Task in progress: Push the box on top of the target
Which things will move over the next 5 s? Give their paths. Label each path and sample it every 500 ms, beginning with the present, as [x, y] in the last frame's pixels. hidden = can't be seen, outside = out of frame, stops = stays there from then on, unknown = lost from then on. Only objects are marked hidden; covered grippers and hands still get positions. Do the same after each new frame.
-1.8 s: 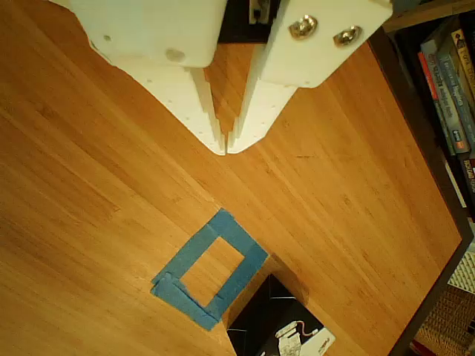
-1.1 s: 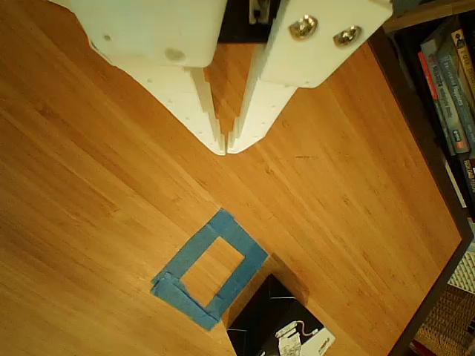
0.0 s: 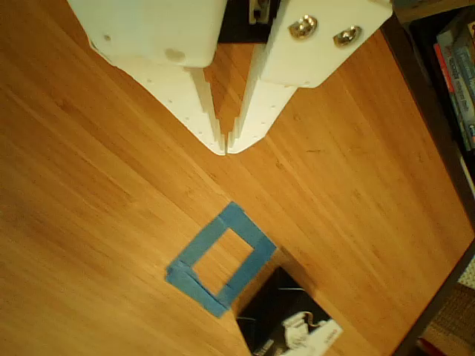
black and white cardboard box: [286, 321] [246, 277] [217, 243] [189, 209] [172, 172] [206, 136] [242, 107] [237, 85] [234, 67] [230, 53] [228, 62]

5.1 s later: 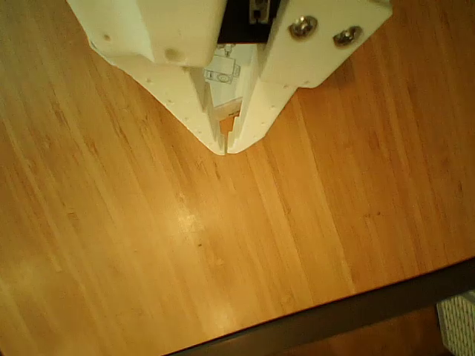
black and white cardboard box: [228, 65] [212, 70] [199, 69] [189, 68] [173, 77] [167, 75] [169, 77] [185, 80] [212, 81] [203, 80] [204, 83]

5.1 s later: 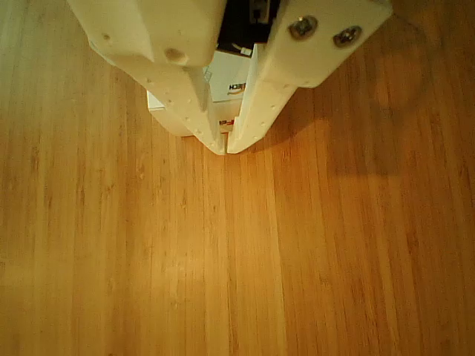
black and white cardboard box: [205, 84] [199, 79] [215, 83] [231, 82] [242, 80] [233, 77] [223, 82] [214, 83] [213, 79] [194, 81] [169, 83]

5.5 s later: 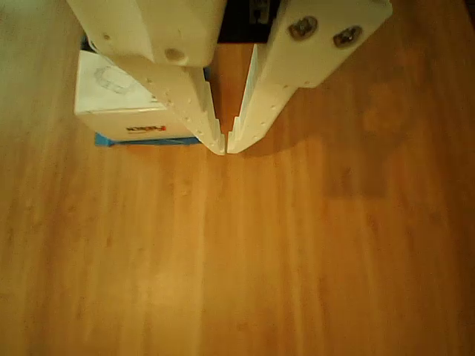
black and white cardboard box: [144, 86] [141, 105] [138, 124] [136, 138] [138, 135] [141, 143] [170, 159] [197, 174] [225, 188] [247, 201] [248, 204]

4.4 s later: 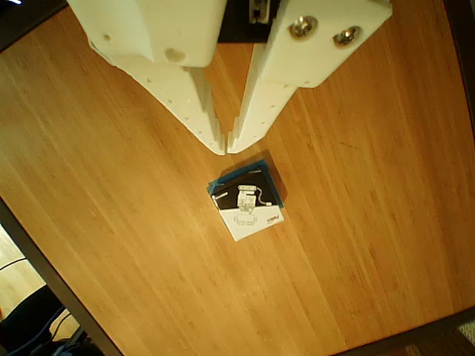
black and white cardboard box: [246, 200] [248, 204] [250, 207] [251, 211] [243, 245] [235, 267] [234, 272] stops

